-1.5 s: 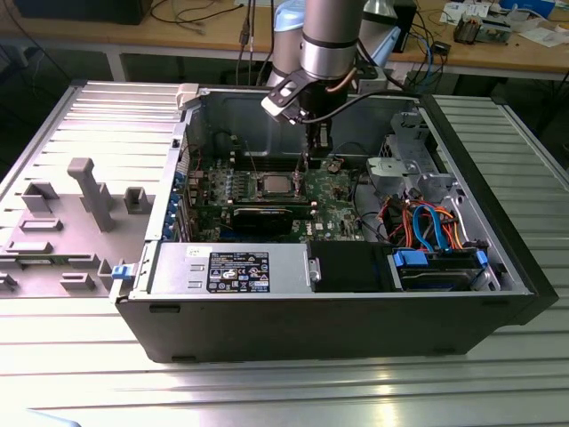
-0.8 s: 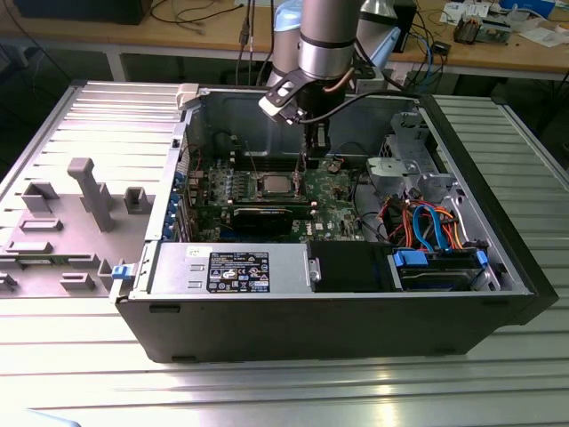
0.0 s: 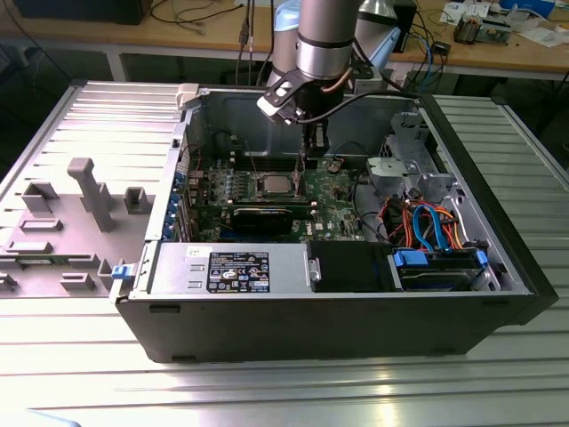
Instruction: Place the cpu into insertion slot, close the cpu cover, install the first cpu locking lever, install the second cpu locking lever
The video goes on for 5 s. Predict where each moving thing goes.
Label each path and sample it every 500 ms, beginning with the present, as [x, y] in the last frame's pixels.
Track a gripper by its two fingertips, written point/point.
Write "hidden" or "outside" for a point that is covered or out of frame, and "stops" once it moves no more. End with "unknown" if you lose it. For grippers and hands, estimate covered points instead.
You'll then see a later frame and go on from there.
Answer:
metal CPU socket cover: [299, 170] [293, 173] [288, 177] [283, 181] [277, 184] stops
gripper: [309, 167]/[309, 167] [308, 167]/[308, 167] [307, 167]/[307, 167] [306, 167]/[306, 167] [305, 167]/[305, 167] [304, 167]/[304, 167] [302, 167]/[302, 167] [298, 167]/[298, 167] [293, 167]/[293, 167] stops

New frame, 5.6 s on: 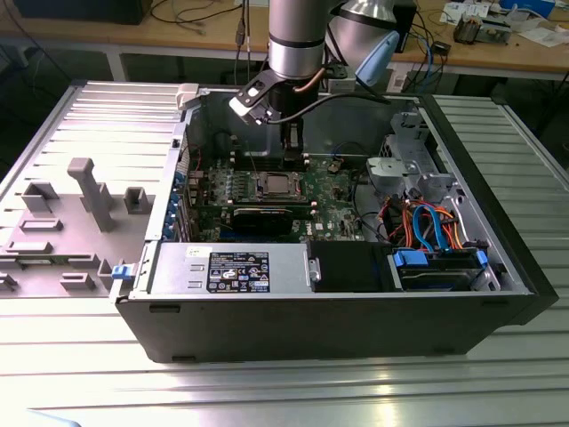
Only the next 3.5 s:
gripper: [288, 167]/[288, 167] [286, 167]/[286, 167] [280, 170]/[280, 169] [276, 172]/[276, 172] [270, 176]/[270, 176] [268, 179]/[268, 178] [267, 182]/[267, 181] [266, 184]/[266, 184]

